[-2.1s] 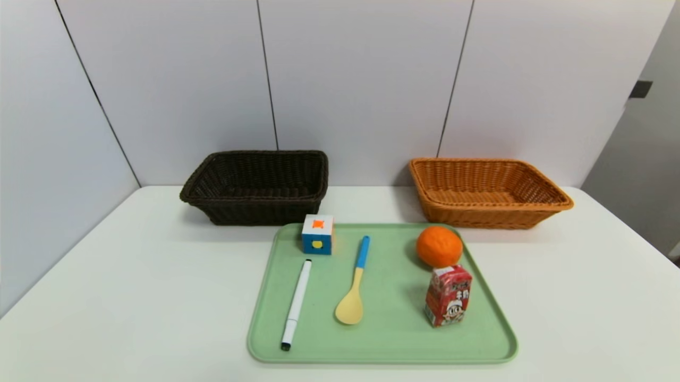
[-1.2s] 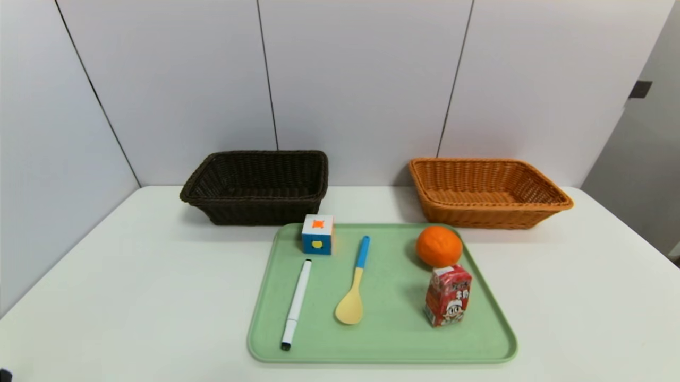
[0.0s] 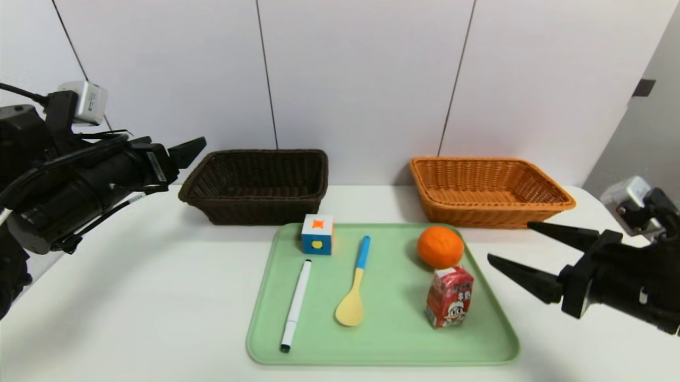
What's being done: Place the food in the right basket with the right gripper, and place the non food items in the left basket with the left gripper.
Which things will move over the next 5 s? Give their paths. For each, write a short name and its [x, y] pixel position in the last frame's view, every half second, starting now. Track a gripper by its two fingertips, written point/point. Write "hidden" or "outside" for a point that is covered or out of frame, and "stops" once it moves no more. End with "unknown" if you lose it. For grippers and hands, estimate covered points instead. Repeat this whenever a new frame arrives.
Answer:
red milk carton: [449, 296] [449, 296] [449, 296] [449, 296] [449, 296] [449, 295] [475, 250] [513, 182] [550, 115] [526, 156] [516, 175]
robot's left gripper: [151, 143]/[201, 141] [160, 152]/[209, 151] [157, 159]/[206, 157] [156, 159]/[206, 157] [155, 152]/[205, 151] [156, 152]/[206, 150] [157, 153]/[206, 151] [159, 154]/[208, 152] [161, 156]/[209, 153] [166, 160]/[213, 157] [169, 164]/[216, 162]
robot's right gripper: [496, 250]/[534, 220] [516, 343]/[548, 292] [491, 361]/[518, 303] [460, 337]/[487, 290] [434, 310]/[464, 271] [425, 310]/[454, 274] [437, 293]/[447, 281] [466, 180]/[473, 175] [537, 116]/[546, 114] [516, 155]/[523, 154] [509, 176]/[517, 175]

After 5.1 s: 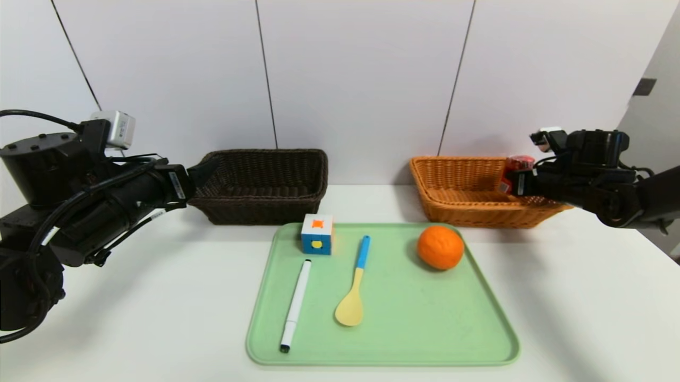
robot's right gripper: [510, 176]/[517, 175] [502, 175]/[523, 172] [503, 152]/[538, 147] [455, 147]/[501, 141] [442, 218]/[496, 210] [431, 246]/[482, 235] [425, 254]/[473, 242] [419, 255]/[465, 244] [413, 256]/[457, 244] [415, 261]/[460, 248] [420, 255]/[451, 246]

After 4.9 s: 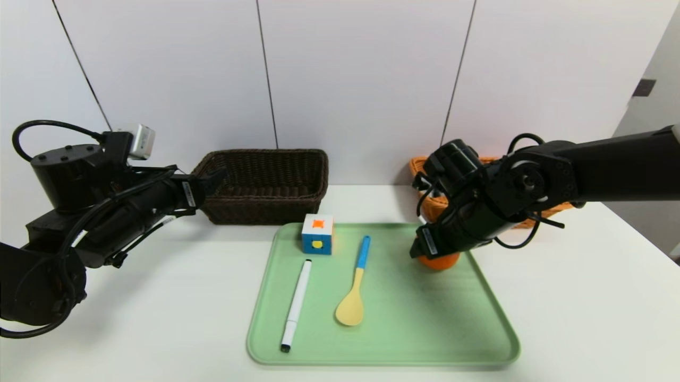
orange fruit: [438, 248] [437, 236] [477, 175] [497, 150] [489, 164] [481, 179] [478, 182] stops
robot's left gripper: [178, 171]/[224, 171] [177, 169]/[223, 170] [176, 166]/[222, 166] [176, 166]/[222, 167] [176, 166]/[222, 166] [175, 166]/[222, 166] [174, 164]/[221, 165] [172, 163]/[219, 163] [168, 162]/[216, 162] [166, 162]/[214, 162] [183, 151]/[235, 143]
robot's right gripper: [418, 255]/[452, 245] [421, 249]/[451, 240] [453, 175]/[487, 168] [480, 143]/[513, 140] [472, 163]/[501, 160] [466, 181]/[493, 179] [464, 186]/[495, 183] [462, 183]/[499, 179] [447, 143]/[492, 136] [403, 166]/[458, 153] [433, 159]/[488, 152]

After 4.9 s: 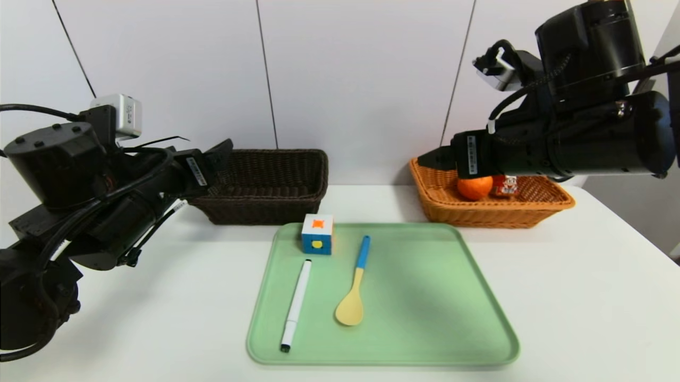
robot's left gripper: [178, 152]/[230, 144] [188, 157]/[244, 152] [184, 198]/[245, 209] [181, 249]/[241, 279] [237, 258]/[302, 276] [261, 272]/[322, 287] [270, 279]/[327, 292] [274, 283]/[327, 295] [278, 285]/[331, 297] [277, 290]/[326, 301] [295, 295]/[305, 298]
robot's right gripper: [427, 161]/[481, 152] [457, 166]/[512, 160] [459, 175]/[515, 167] [459, 192]/[514, 182] [459, 209]/[513, 197] [459, 213]/[512, 201] [453, 207]/[506, 196] [450, 208]/[502, 197] [449, 212]/[502, 200] stops

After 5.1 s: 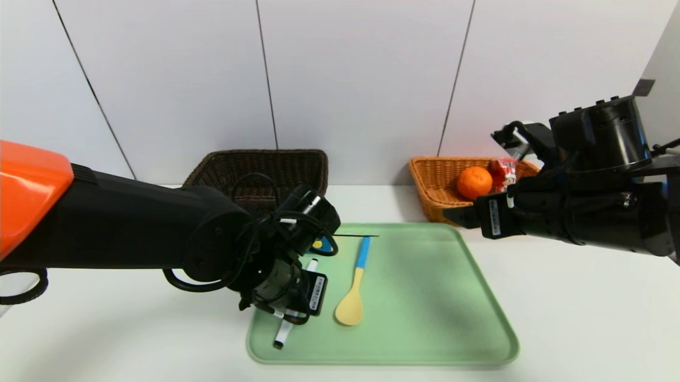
white marker pen: [296, 303] [299, 267] [262, 130] [223, 117] [227, 133] [232, 149] [243, 174] [243, 174] [243, 174] [243, 174] hidden
robot's left gripper: [299, 295]/[303, 296] [303, 263]/[308, 264] [254, 115]/[259, 116] [225, 120]/[228, 121] [230, 143]/[234, 143] [232, 148]/[235, 149] [220, 146]/[243, 147] [212, 128]/[250, 130] [243, 188]/[296, 193] [258, 239]/[321, 257] [307, 247]/[371, 258]
robot's right gripper: [450, 213]/[502, 201] [452, 212]/[505, 200] [455, 210]/[508, 198] [455, 211]/[509, 199] [457, 217]/[511, 204] [461, 218]/[514, 205] [462, 219]/[516, 206] stops

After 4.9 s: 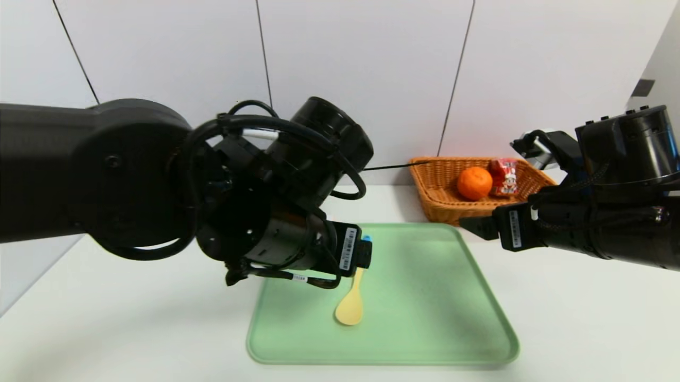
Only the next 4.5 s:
robot's left gripper: [302, 245]/[367, 257] [320, 266]/[380, 276] [330, 275]/[386, 283] [332, 281]/[387, 289] [327, 282]/[380, 292] [324, 285]/[377, 297] [327, 283]/[380, 295] [332, 281]/[385, 293] [332, 282]/[377, 292] [343, 284]/[364, 289]

